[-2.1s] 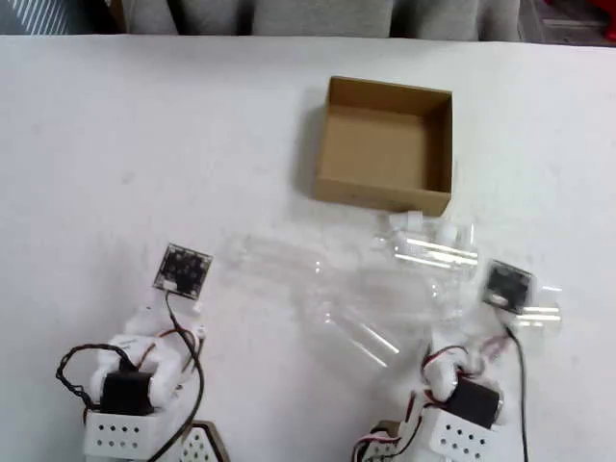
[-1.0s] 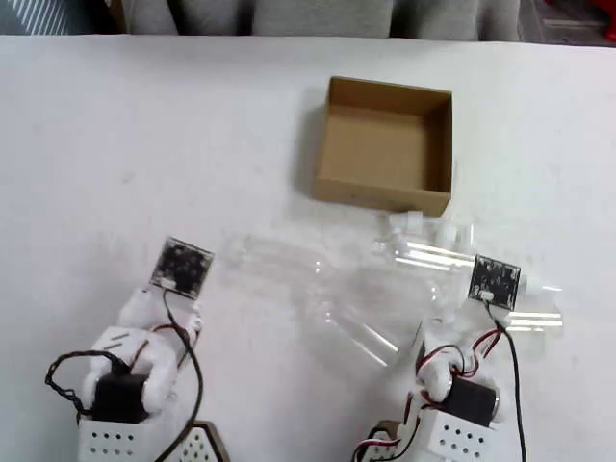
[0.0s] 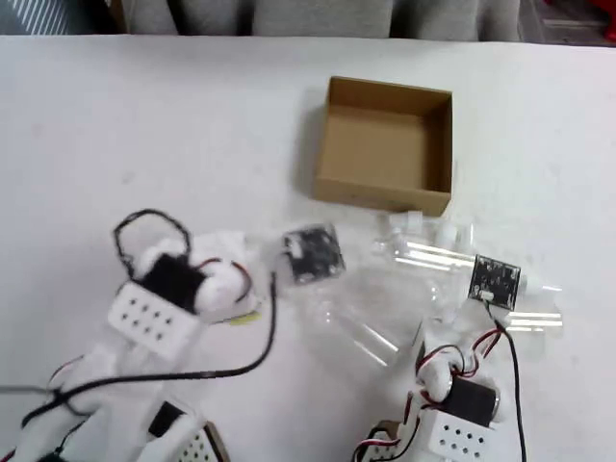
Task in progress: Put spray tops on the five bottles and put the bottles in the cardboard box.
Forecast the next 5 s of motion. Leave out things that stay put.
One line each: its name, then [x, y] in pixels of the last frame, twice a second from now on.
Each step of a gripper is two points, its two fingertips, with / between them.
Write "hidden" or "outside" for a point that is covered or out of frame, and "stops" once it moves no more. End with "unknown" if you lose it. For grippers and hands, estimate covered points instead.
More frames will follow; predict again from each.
clear plastic bottle: [278, 262] [278, 262] [278, 262] [278, 262] [278, 262] [270, 266] [245, 273] [237, 273] [228, 273] [221, 272] [220, 272]
left gripper: [248, 274]/[260, 314] [284, 252]/[288, 300] [306, 248]/[308, 293] [308, 250]/[309, 294] [310, 253]/[310, 294] [297, 254]/[303, 283] [256, 244]/[279, 265] [244, 240]/[278, 263] [231, 235]/[276, 261] [223, 231]/[276, 258] [225, 230]/[269, 251]

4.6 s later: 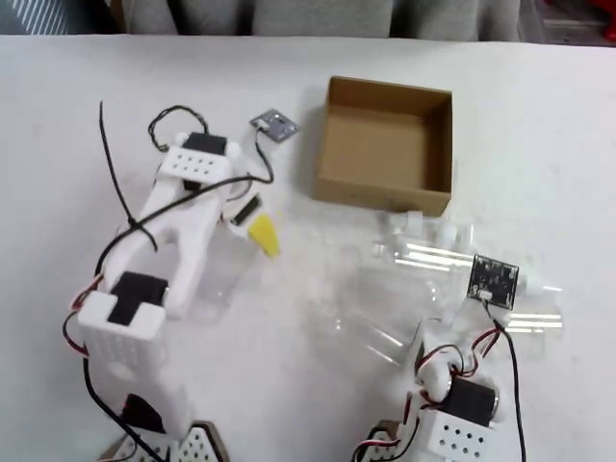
clear plastic bottle: [221, 272] [220, 272] [217, 269] [215, 263] [213, 263] [213, 263] [208, 265] [198, 269] stops
left gripper: [224, 231]/[276, 256] [226, 230]/[266, 249] [226, 229]/[266, 248] [221, 227]/[274, 253] [213, 225]/[272, 256] [213, 228]/[268, 254] [211, 227]/[256, 246] [207, 222]/[240, 234] [197, 205]/[259, 231] [173, 209]/[244, 236] [174, 224]/[244, 250]

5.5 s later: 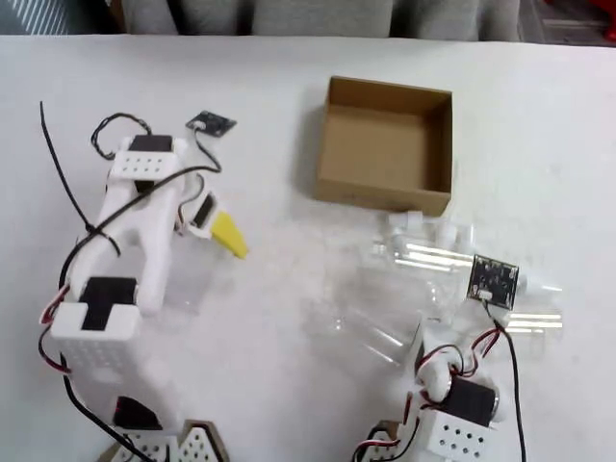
clear plastic bottle: [195, 270] [195, 270] [195, 270] [189, 269] [189, 273] [179, 291] [170, 300] [167, 299] stops
clear plastic bottle: [372, 338] [372, 338] [372, 338] [372, 338] [372, 338] [372, 338] [370, 339] [369, 340] [368, 342] [365, 353] [365, 353]
clear plastic bottle: [397, 293] [397, 293] [397, 293] [397, 293] [397, 293] [397, 293] [397, 294] [392, 298] [387, 304] [387, 313] [386, 314]
clear plastic bottle: [429, 255] [429, 255] [429, 255] [429, 255] [429, 255] [429, 255] [428, 256] [421, 257] [403, 260] [369, 269] [369, 269]
clear plastic bottle: [515, 320] [515, 320] [515, 320] [515, 320] [524, 317] stops
white spray top: [400, 239] [400, 239] [400, 239] [400, 239] [400, 239] [400, 239] [400, 239] [399, 239] [395, 240] [388, 245] [390, 245]
left gripper: [177, 231]/[244, 258] [181, 233]/[245, 260] [186, 237]/[242, 261] [192, 244]/[224, 261] [192, 246]/[225, 262] [183, 263]/[218, 277] [173, 271]/[207, 285] [170, 269]/[204, 282] [170, 268]/[205, 280] stops
right gripper: [452, 308]/[462, 311] [452, 308]/[462, 311] [452, 308]/[462, 311] [452, 308]/[462, 311] [470, 294]/[481, 299] [491, 264]/[504, 270] [496, 254]/[510, 258] [490, 261]/[505, 264] [472, 264]/[490, 266] [416, 259]/[443, 254] [407, 250]/[437, 237]

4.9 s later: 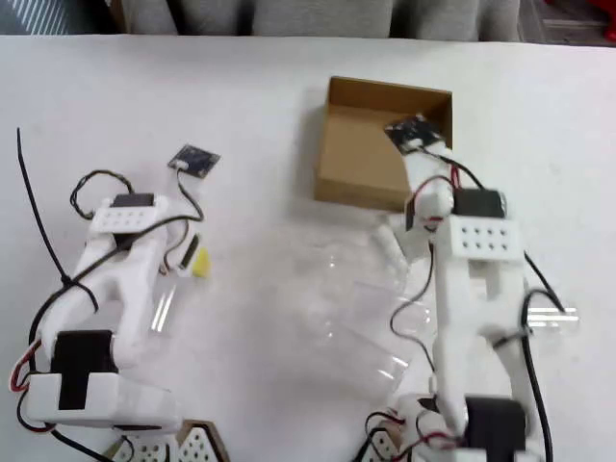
clear plastic bottle: [168, 295] [168, 295] [168, 295] [173, 290] [185, 282] [219, 268] [267, 250] [288, 246] [304, 271] stops
clear plastic bottle: [365, 353] [363, 358] [361, 367] stops
clear plastic bottle: [387, 313] [383, 323] [378, 337] [377, 340] stops
clear plastic bottle: [369, 269] [366, 273] [361, 281] [359, 284] stops
white spray top: [390, 245] [390, 246] [390, 247] [404, 234] [440, 201] [449, 145] [439, 74] [432, 82] [414, 106] [399, 124] [396, 135]
left gripper: [170, 265]/[203, 277] [170, 265]/[203, 277] [170, 264]/[203, 277] [175, 259]/[208, 271] [186, 246]/[220, 259] [219, 227]/[255, 240] [268, 204]/[307, 216] [287, 196]/[329, 214] [308, 222]/[349, 249] [312, 226]/[351, 253] [312, 226]/[351, 253]
right gripper: [416, 248]/[445, 237] [387, 255]/[415, 239] [384, 256]/[403, 243] [398, 241]/[413, 231] [433, 204]/[450, 201] [437, 145]/[461, 148] [420, 70]/[453, 81] [413, 70]/[447, 89] [394, 95]/[427, 113] [379, 115]/[413, 132] [375, 126]/[410, 141]

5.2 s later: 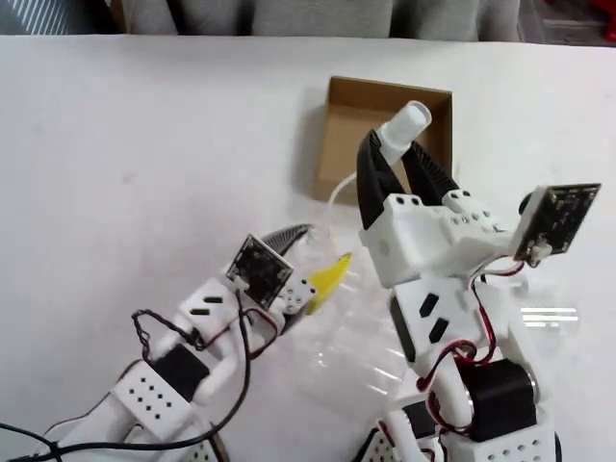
cardboard box: [384, 145] [384, 145] [384, 145] [384, 145] [384, 145] [384, 145] [384, 145] [384, 145] [362, 155] [334, 167] [324, 176]
clear plastic bottle: [305, 273] [305, 273] [304, 275] [299, 270] [293, 265] [285, 255] [267, 228] [249, 200] [241, 193] [234, 191] [231, 191]
clear plastic bottle: [376, 343] [376, 343] [376, 343] [376, 343] [376, 343] [376, 343] [376, 343] [376, 343] [376, 344] [376, 346] [372, 355]
clear plastic bottle: [356, 286] [356, 286] [356, 286] [356, 286] [356, 286] [356, 286] [356, 286] [356, 286] [356, 287] [356, 289] [353, 303]
white spray top: [395, 140] [372, 154] [364, 175] [339, 186] [314, 196] [290, 200] [267, 173] [243, 147] [234, 140] [228, 138] [224, 137]
white spray top: [404, 221] [404, 221] [404, 221] [404, 221] [404, 221] [404, 221] [404, 221] [404, 221] [397, 235] [387, 251] [377, 266]
left gripper: [312, 226]/[351, 253] [312, 226]/[350, 254] [312, 226]/[348, 260] [302, 219]/[342, 250] [291, 212]/[336, 239] [279, 203]/[326, 225] [257, 183]/[303, 198] [236, 163]/[280, 170] [227, 157]/[271, 163] [221, 156]/[265, 161] [218, 155]/[262, 161]
right gripper: [373, 131]/[409, 144] [350, 145]/[387, 157] [345, 168]/[378, 179] [393, 168]/[420, 177] [442, 167]/[461, 175] [477, 167]/[492, 174] [462, 172]/[477, 176] [448, 177]/[463, 179] [422, 189]/[437, 186] [394, 202]/[409, 196] [379, 218]/[394, 210]

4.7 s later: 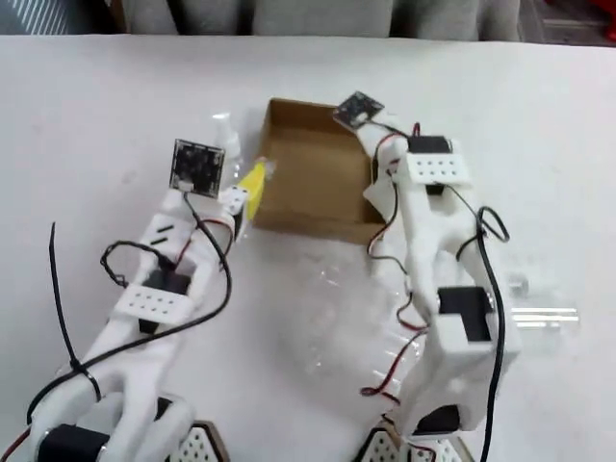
clear plastic bottle: [232, 191] [231, 191] [231, 190] [228, 189] [223, 187] [217, 185] [207, 179] [216, 163] [248, 136] [279, 109] [283, 112]
clear plastic bottle: [356, 290] [353, 303] stops
white spray top: [226, 138] [224, 137] [224, 137] [222, 136] [216, 135] [208, 132] [198, 126] [209, 110] [241, 83] [274, 56] [275, 63]
left gripper: [218, 155]/[263, 161] [218, 155]/[262, 161] [217, 155]/[261, 160] [214, 153]/[258, 159] [209, 152]/[252, 158] [203, 150]/[247, 154] [191, 141]/[239, 145] [199, 123]/[250, 129] [231, 99]/[279, 104] [262, 74]/[307, 79] [264, 75]/[307, 83]
right gripper: [383, 207]/[398, 199] [385, 204]/[399, 197] [390, 174]/[404, 170] [384, 159]/[399, 156] [381, 154]/[396, 148] [366, 155]/[379, 147] [383, 145]/[397, 139] [430, 161]/[444, 158] [454, 221]/[468, 221] [479, 281]/[493, 285] [484, 294]/[498, 297]

